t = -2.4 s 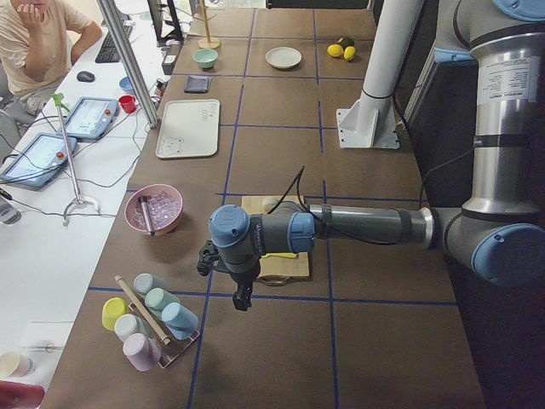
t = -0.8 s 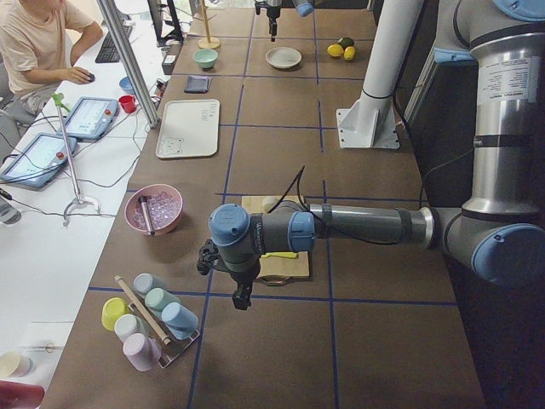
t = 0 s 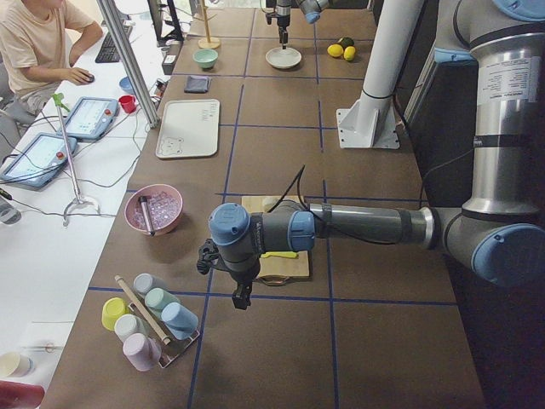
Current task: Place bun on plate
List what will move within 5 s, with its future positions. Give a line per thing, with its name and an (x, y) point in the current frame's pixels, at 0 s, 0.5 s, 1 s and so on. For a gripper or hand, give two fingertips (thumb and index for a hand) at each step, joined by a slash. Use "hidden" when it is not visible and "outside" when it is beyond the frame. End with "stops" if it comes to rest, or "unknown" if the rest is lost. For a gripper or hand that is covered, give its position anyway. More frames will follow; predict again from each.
round cream plate: (284, 58) (284, 57) (285, 61) (275, 71) (270, 101) (272, 111) (273, 121) (274, 126) stops
hand on the right: outside outside outside outside outside outside outside outside (62, 42)/(60, 48) (68, 11)/(65, 7) outside
robot's left gripper: (247, 303)/(256, 273) (247, 303)/(256, 273) (248, 304)/(256, 273) (249, 304)/(257, 274) (249, 305)/(258, 274) (250, 305)/(258, 275) (250, 305)/(258, 275) (245, 301)/(254, 271) (236, 295)/(247, 266) (225, 282)/(236, 254) (229, 247)/(239, 222)
robot's right gripper: (284, 50)/(282, 44) (287, 51)/(285, 48) (284, 50)/(284, 50) (274, 61)/(274, 61) (271, 91)/(271, 91) (276, 112)/(277, 111) (271, 103)/(273, 98) (254, 65)/(254, 55) (255, 28)/(251, 20) (276, 7)/outside (284, 5)/outside

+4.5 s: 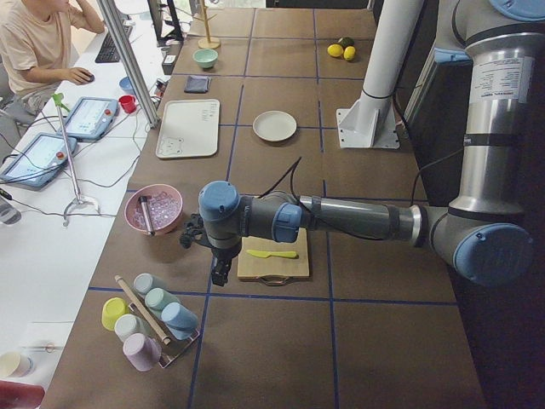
small white bun: hidden hidden hidden (271, 204) (271, 203) (271, 202) (273, 181) (275, 149) (278, 119) stops
robot's left gripper: (224, 281)/(236, 253) (230, 245)/(240, 220) (249, 215)/(252, 193) (264, 212)/(266, 192) (272, 213)/(274, 194) (273, 210)/(274, 202) (269, 188)/(269, 186) (269, 144)/(269, 141) (280, 122)/(280, 119) (282, 127)/(282, 121) (276, 126)/(276, 112)

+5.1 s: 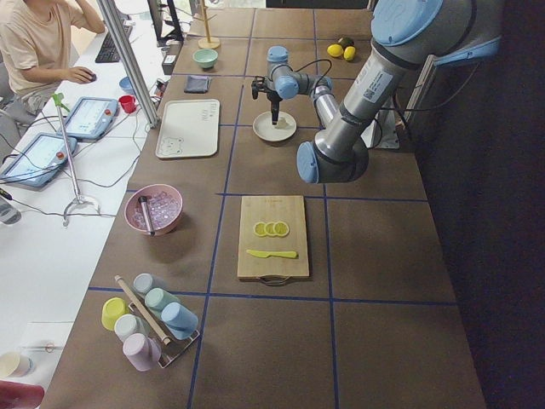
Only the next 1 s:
robot's left gripper: (274, 125)/(274, 112) (255, 147)/(262, 133) (224, 206)/(236, 186)

